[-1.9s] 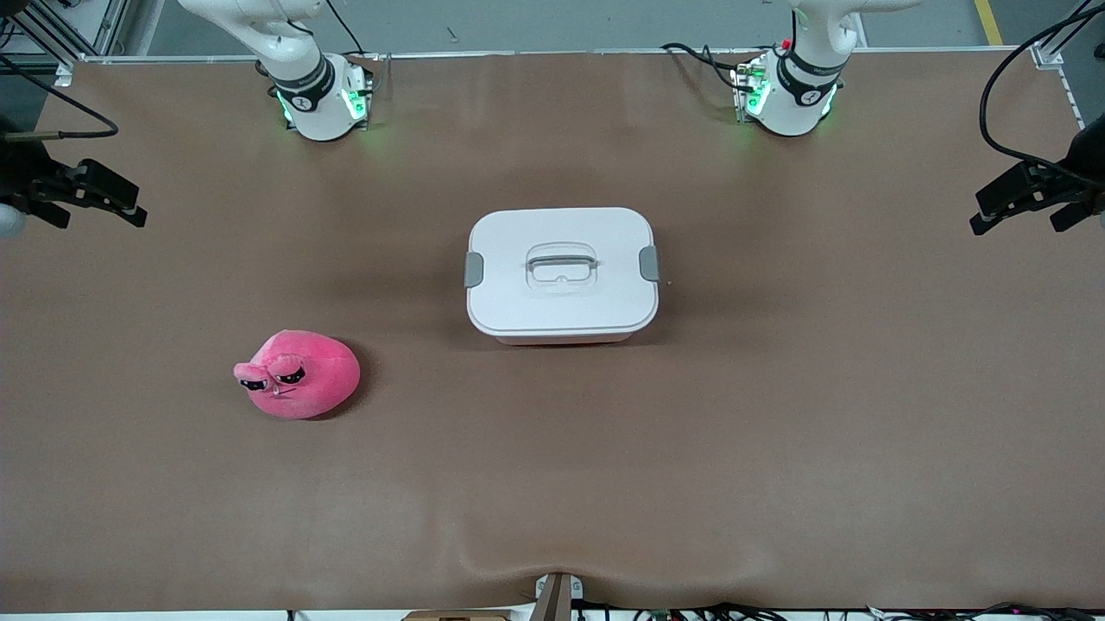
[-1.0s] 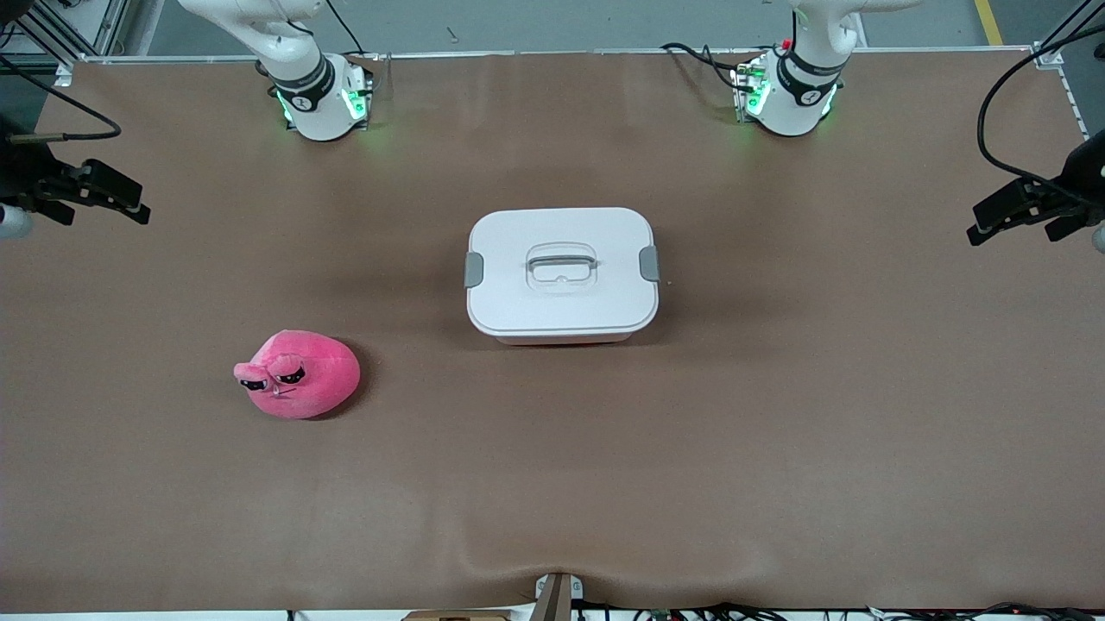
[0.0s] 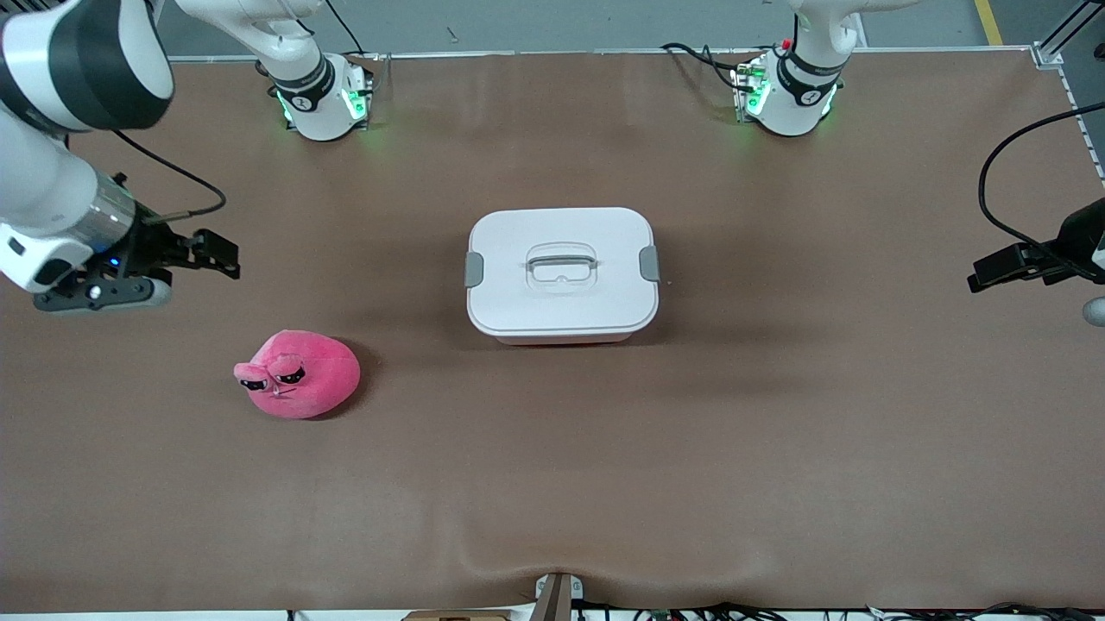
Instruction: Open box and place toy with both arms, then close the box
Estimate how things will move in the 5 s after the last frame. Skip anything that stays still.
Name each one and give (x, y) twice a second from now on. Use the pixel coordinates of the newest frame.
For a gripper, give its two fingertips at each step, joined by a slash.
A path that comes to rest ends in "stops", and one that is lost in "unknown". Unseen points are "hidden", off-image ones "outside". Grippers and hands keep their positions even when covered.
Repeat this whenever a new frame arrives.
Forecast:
pink plush toy: (300, 374) (300, 374) (300, 374) (300, 374) (300, 374) (300, 374) (300, 374) (300, 374) (293, 383) (283, 394) (269, 392)
robot's left gripper: (974, 286)/(1042, 279) (972, 292)/(1039, 283) (972, 298)/(1035, 280) (956, 308)/(1008, 276) (909, 314)/(953, 272) (834, 312)/(872, 265) (764, 305)/(794, 255) (718, 303)/(738, 248) (684, 305)/(699, 251) (662, 312)/(670, 258) (617, 307)/(620, 255)
robot's right gripper: (172, 280)/(235, 273) (216, 321)/(275, 310) (238, 361)/(293, 337) (255, 375)/(306, 348) (264, 374)/(313, 348) (271, 377)/(319, 350) (273, 381)/(317, 354) (286, 375)/(297, 368) (280, 382)/(287, 376) (268, 390)/(275, 383) (255, 389)/(261, 381)

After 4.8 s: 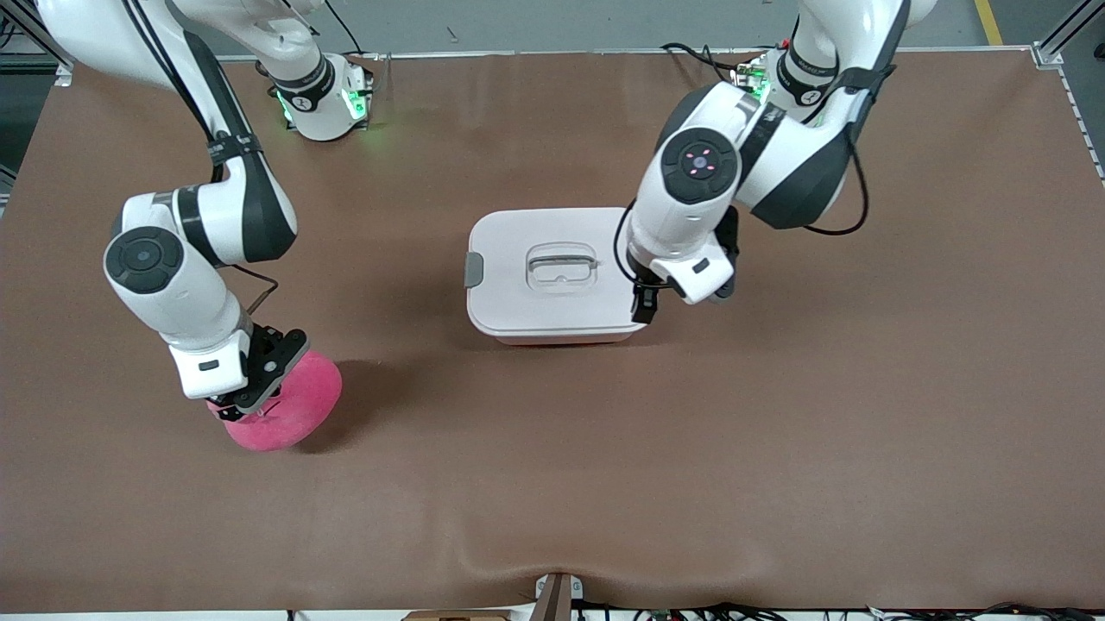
pink plush toy: (278, 400) (258, 381) (238, 362) (228, 345) (243, 338) (252, 335) (281, 331) (312, 323) (366, 297) (418, 265) (445, 257)
white box lid with grey handle: (561, 271) (561, 271) (561, 271) (561, 271) (561, 271) (562, 274) (563, 279) (577, 288) (630, 300) (704, 307) (762, 311)
robot's left gripper: (637, 310)/(643, 256) (594, 304)/(596, 253) (576, 296)/(575, 247) (566, 291)/(563, 245) (563, 280)/(562, 262) (562, 274)/(562, 270) (563, 278)/(563, 274) (574, 287)/(573, 283) (625, 296)/(624, 292) (716, 308)/(715, 304) (767, 310)/(766, 306)
robot's right gripper: (260, 392)/(266, 384) (244, 377)/(250, 368) (228, 363)/(232, 354) (213, 321)/(216, 311) (230, 317)/(231, 307) (232, 317)/(233, 308) (271, 309)/(272, 299) (313, 296)/(313, 287) (349, 281)/(347, 272) (433, 227)/(429, 219) (460, 224)/(456, 216)

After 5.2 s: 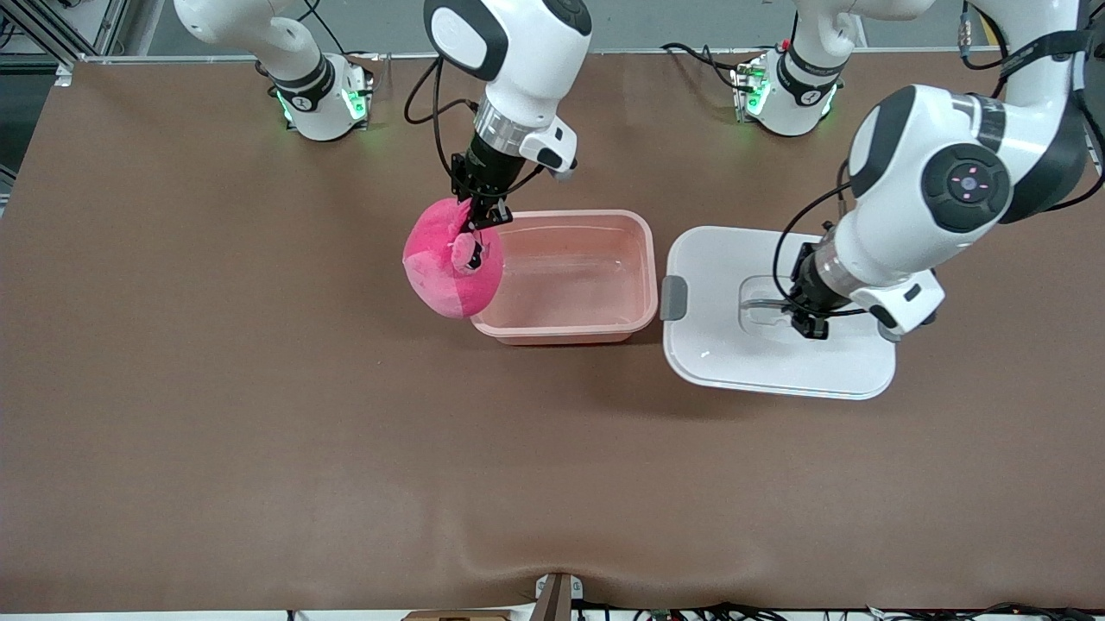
pink plush toy: (452, 259) (461, 266) (508, 275) (551, 283) (552, 282) (553, 282) (554, 281) (554, 281) (554, 281) hidden hidden
white box lid with grey handle: (779, 312) (786, 307) (798, 309) (808, 310) (794, 306) (780, 302) (764, 298) (713, 295) (664, 290) (621, 293) (587, 294)
robot's left gripper: (789, 312)/(789, 307) (796, 307)/(796, 303) (813, 311)/(813, 307) (819, 310)/(819, 306) (818, 310)/(818, 305) (807, 307)/(807, 303) (772, 299)/(773, 295) (720, 294)/(720, 289) (666, 288)/(666, 284) (627, 291)/(627, 287) (590, 291)/(590, 287)
robot's right gripper: (465, 232)/(460, 225) (472, 238)/(467, 231) (493, 241)/(478, 220) (506, 245)/(478, 202) (443, 273)/(432, 221) (298, 299)/(312, 238) (180, 311)/(220, 254) (140, 271)/(203, 230) (100, 232)/(174, 208) (91, 225)/(158, 214) (67, 210)/(131, 211)

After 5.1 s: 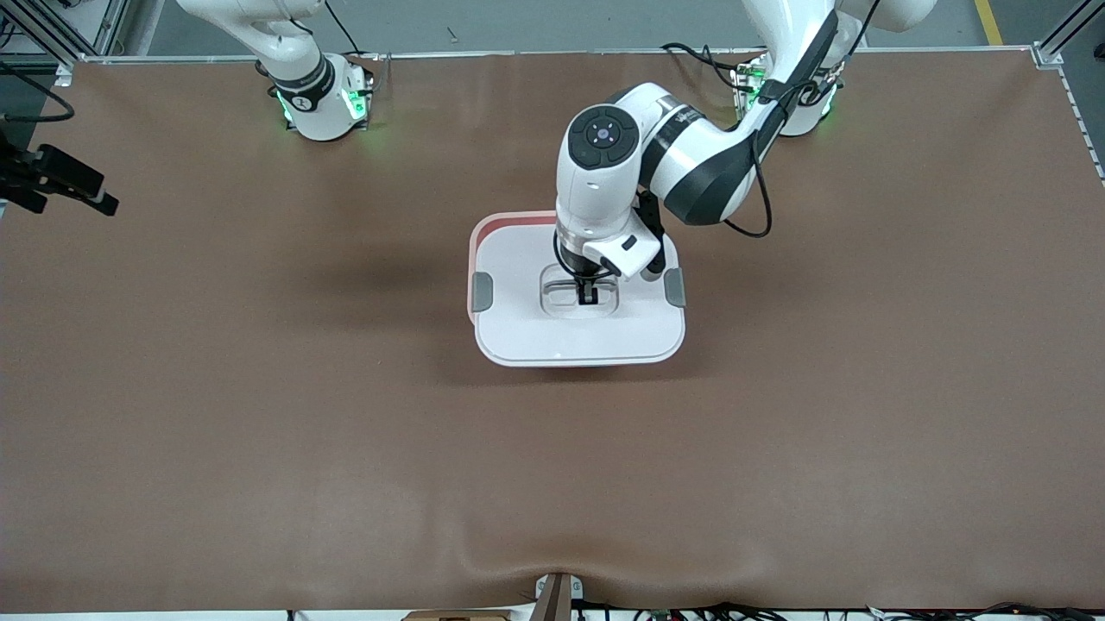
white box lid with grey handle: (578, 293) (571, 287) (564, 281) (563, 279) stops
robot's left gripper: (582, 291)/(582, 287) (572, 281)/(571, 278) (565, 276)/(564, 273) (565, 275)/(565, 271) (562, 270)/(562, 267) stops
robot's right gripper: (48, 208)/(115, 210) (41, 203)/(109, 206) (41, 210)/(111, 213) (39, 216)/(108, 220) (39, 217)/(108, 221) (43, 220)/(112, 224) (45, 221)/(114, 224) (54, 226)/(123, 229) (54, 227)/(123, 230) (59, 225)/(128, 228) (62, 225)/(131, 226)

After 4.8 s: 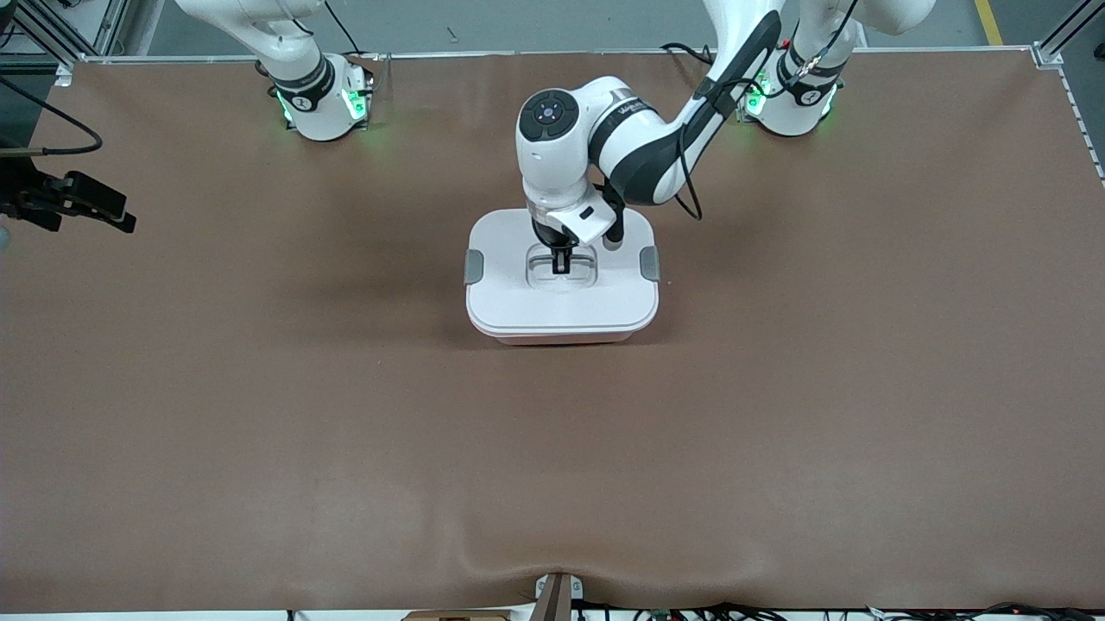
robot's left gripper: (563, 266)/(563, 263) (564, 269)/(564, 265) (564, 270)/(563, 267) (569, 282)/(568, 266) (612, 283)/(608, 234) (697, 279)/(696, 223) (773, 276)/(781, 216) (821, 287)/(835, 228) (868, 295)/(893, 239) (903, 297)/(940, 247) (947, 295)/(994, 253)

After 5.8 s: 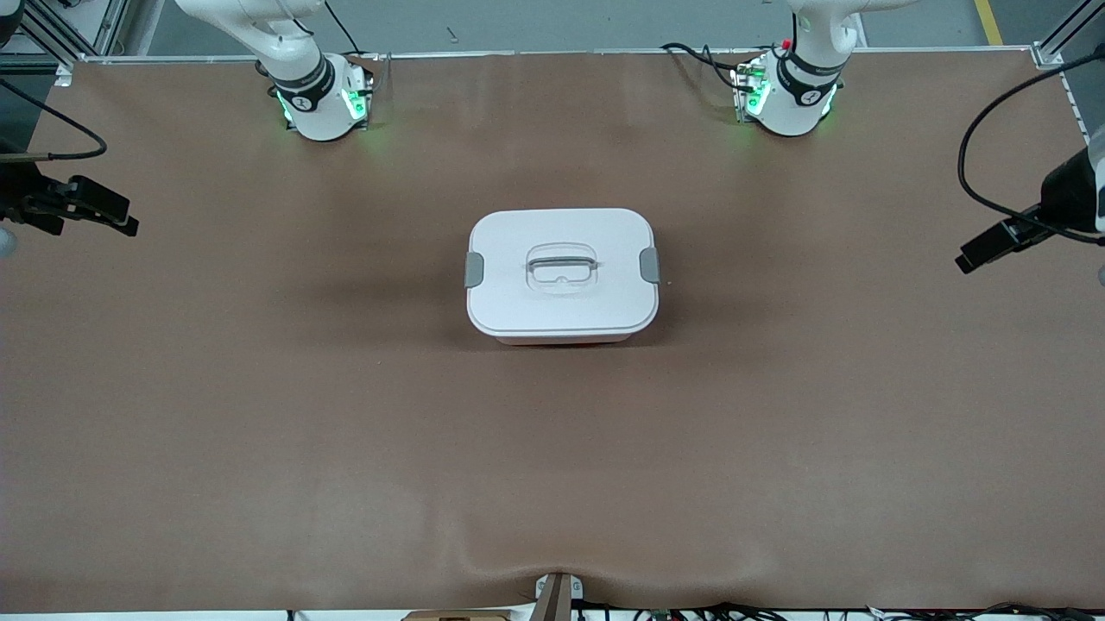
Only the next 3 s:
robot's left gripper: (964, 269)/(1027, 241) (960, 232)/(1029, 219) (969, 220)/(1041, 212) (960, 219)/(1034, 214) (958, 219)/(1033, 215) (963, 225)/(1036, 220) (951, 230)/(1024, 227)

